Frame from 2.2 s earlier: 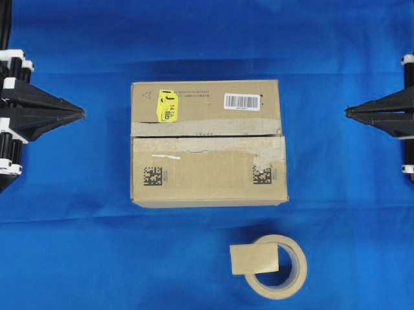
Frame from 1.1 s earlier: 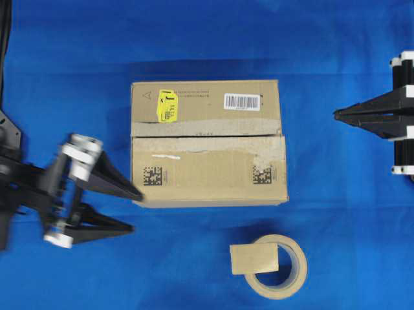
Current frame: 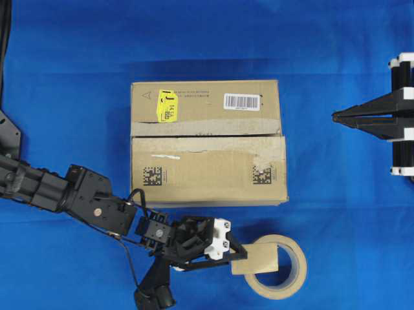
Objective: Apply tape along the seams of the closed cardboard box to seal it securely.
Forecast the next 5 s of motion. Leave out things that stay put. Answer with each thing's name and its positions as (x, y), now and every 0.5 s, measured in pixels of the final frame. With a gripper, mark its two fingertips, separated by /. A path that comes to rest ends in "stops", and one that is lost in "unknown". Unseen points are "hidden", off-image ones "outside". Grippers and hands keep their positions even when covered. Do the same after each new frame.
beige tape strip: (254, 258) (255, 258) (249, 259) (240, 223) (232, 174) (224, 134) (218, 137) (211, 137) stops
robot's left gripper: (249, 260)/(227, 267) (241, 263)/(240, 264) (237, 265)/(235, 265) (229, 251)/(227, 251) (217, 179)/(216, 180) (223, 138)/(221, 139) (210, 145)/(208, 146) (191, 147)/(190, 147) stops
robot's right gripper: (347, 125)/(345, 109) (345, 128)/(343, 112) (345, 128)/(344, 112) (347, 127)/(346, 111) (347, 127)/(346, 111) (346, 125)/(344, 109) (341, 119)/(340, 104) (333, 114)/(333, 99) (324, 116)/(323, 101) (277, 125)/(278, 93) (233, 135)/(234, 99)

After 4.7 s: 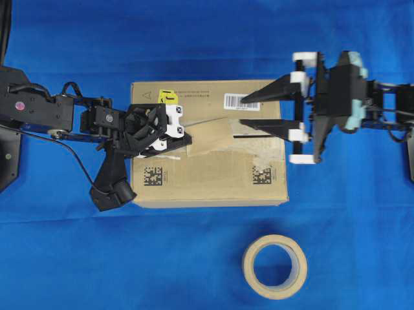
robot's left gripper: (191, 145)/(190, 145) (191, 145)/(190, 145) (192, 145)/(190, 146) (191, 146)/(190, 146) (194, 145)/(188, 147) (205, 141)/(182, 149) (196, 139)/(172, 148) (199, 129)/(179, 143) (201, 121)/(196, 138) (200, 132)/(199, 135) (207, 136)/(206, 139)
robot's right gripper: (253, 131)/(254, 92) (224, 138)/(225, 103) (215, 150)/(216, 116) (218, 152)/(219, 121) (218, 153)/(220, 121) (219, 153)/(221, 122) (220, 153)/(221, 122) (223, 153)/(224, 122) (230, 144)/(230, 110) (220, 126)/(221, 113) (202, 132)/(203, 120)

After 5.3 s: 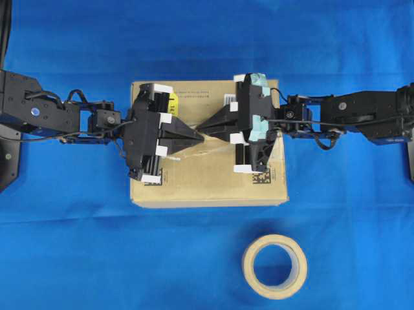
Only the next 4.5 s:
robot's left gripper: (199, 138)/(198, 140) (180, 136)/(180, 138) (180, 134)/(180, 137) (206, 142)/(206, 144) (196, 154)/(195, 156) (180, 154)/(180, 156) (173, 153)/(173, 155) (161, 146)/(161, 149) (108, 136)/(108, 139) (74, 138)/(73, 140)
robot's right gripper: (206, 135)/(207, 123) (226, 138)/(228, 127) (237, 137)/(238, 126) (217, 131)/(218, 118) (205, 149)/(206, 137) (224, 151)/(226, 140) (239, 151)/(240, 140) (261, 141)/(261, 128) (324, 136)/(322, 122) (342, 142)/(340, 129)

